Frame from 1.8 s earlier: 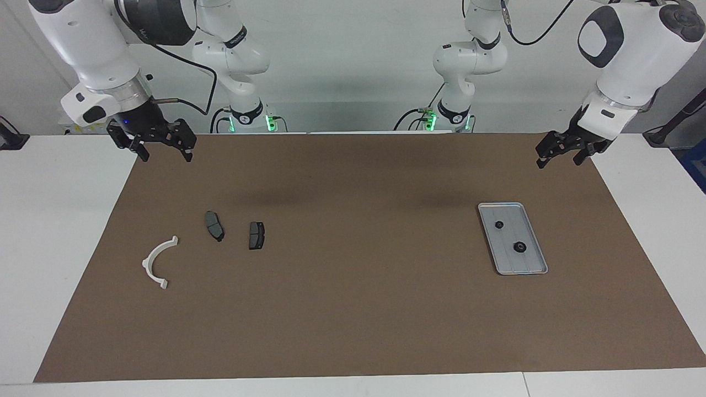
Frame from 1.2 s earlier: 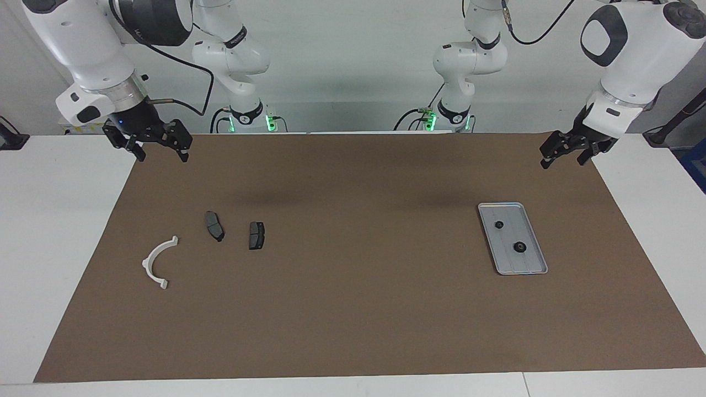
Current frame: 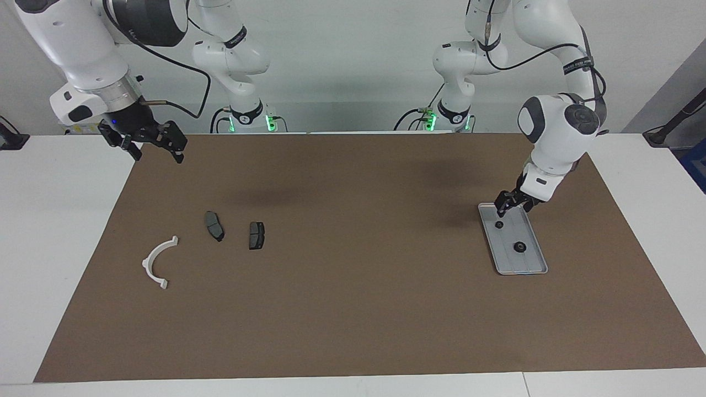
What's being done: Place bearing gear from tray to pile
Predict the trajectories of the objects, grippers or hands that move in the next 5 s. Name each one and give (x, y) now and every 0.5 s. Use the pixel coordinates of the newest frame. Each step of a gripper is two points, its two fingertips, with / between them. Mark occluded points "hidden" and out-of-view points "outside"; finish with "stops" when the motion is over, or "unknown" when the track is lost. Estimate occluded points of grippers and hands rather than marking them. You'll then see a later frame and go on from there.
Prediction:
small black bearing gear: (499, 224) (499, 224) (499, 224) (499, 224) (498, 224) (498, 225) (484, 226) (400, 218) (367, 236) stops
robot's left gripper: (501, 216)/(526, 211) (503, 223)/(512, 221) (499, 230)/(513, 226) (496, 229)/(509, 225) (495, 228)/(507, 225) (495, 227)/(502, 225) (485, 228)/(492, 226) (400, 219)/(406, 216) (366, 239)/(373, 234) stops

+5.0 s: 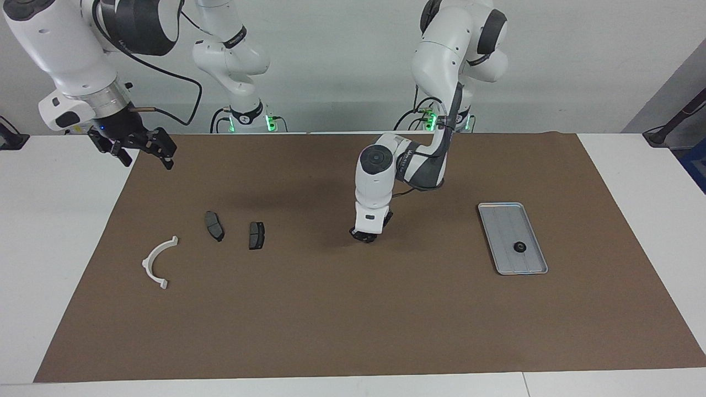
robot's left gripper: (366, 242)/(372, 238) (364, 243)/(375, 236) (386, 249)/(409, 232) (455, 250)/(483, 238) (503, 250)/(533, 245) (516, 253)/(544, 249) (513, 250)/(539, 246) (513, 248)/(537, 244) (514, 249)/(532, 246) stops
robot's right gripper: (130, 163)/(169, 166) (131, 164)/(169, 166) (132, 166)/(170, 169) (166, 195)/(204, 197) (254, 218)/(291, 222) (328, 206)/(363, 209) (356, 221)/(387, 222) (355, 222)/(386, 223) (354, 225)/(383, 226) (354, 230)/(384, 231) (357, 234)/(386, 235)

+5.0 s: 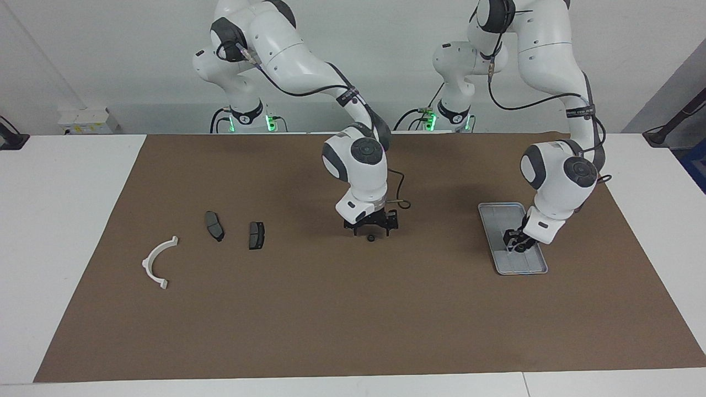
small black bearing gear: (371, 237) (371, 237) (371, 237) (371, 239) (334, 255) (245, 266) (169, 261) (189, 258) (192, 260) stops
larger black bearing gear: (520, 246) (519, 247) (517, 248) (491, 247) (443, 238) (387, 231) (351, 236) (352, 240) stops
robot's left gripper: (511, 250)/(529, 247) (514, 249)/(525, 247) (513, 251)/(524, 249) (489, 252)/(499, 248) (445, 243)/(454, 237) (377, 226)/(386, 220) (347, 241)/(356, 235) (348, 245)/(358, 239) (350, 247)/(359, 241) (351, 251)/(367, 240) (373, 249)/(397, 231)
robot's right gripper: (357, 234)/(386, 235) (359, 237)/(388, 237) (364, 239)/(382, 239) (369, 240)/(376, 240) (345, 255)/(353, 255) (230, 273)/(240, 271) (166, 261)/(176, 259) (187, 259)/(195, 258) (188, 262)/(196, 261) (190, 264)/(198, 262) (184, 257)/(204, 253)

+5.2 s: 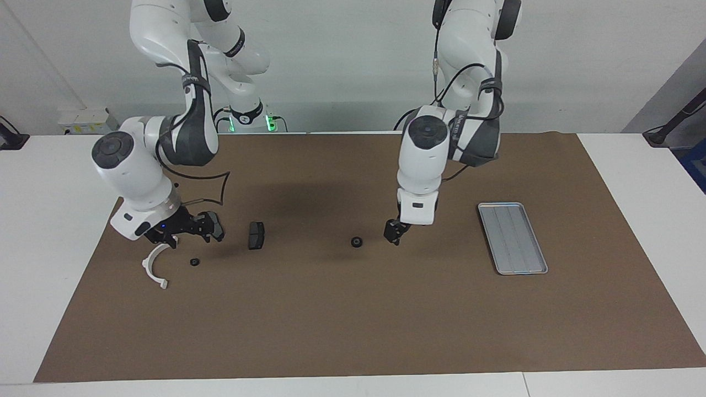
larger black bearing gear: (356, 241) (356, 241) (356, 241) (356, 241) (356, 241) (356, 241) (356, 241) (355, 242) (326, 254) (222, 267) (211, 262)
robot's left gripper: (397, 243)/(421, 225) (465, 212)/(493, 196) (517, 182)/(548, 171) (527, 171)/(559, 163) (519, 161)/(551, 154) (517, 162)/(549, 155) (517, 166)/(550, 160) stops
robot's right gripper: (176, 245)/(207, 240) (252, 227)/(288, 225) (326, 216)/(359, 216) (345, 230)/(373, 230) (341, 241)/(369, 241) (342, 245)/(370, 245) (350, 246)/(362, 246) (350, 247)/(361, 247) (322, 258)/(334, 258) (217, 271)/(231, 268) (209, 268)/(222, 265)

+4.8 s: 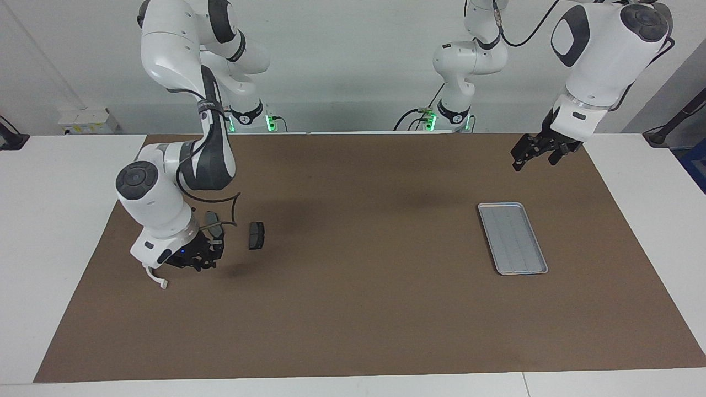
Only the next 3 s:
larger black bearing gear: (205, 264) (219, 259) stops
robot's right gripper: (201, 268)/(214, 265) (215, 264)/(227, 261) (215, 263)/(228, 260) (194, 253)/(228, 246) (165, 220)/(205, 216) (150, 160)/(190, 159) (145, 154)/(186, 153)

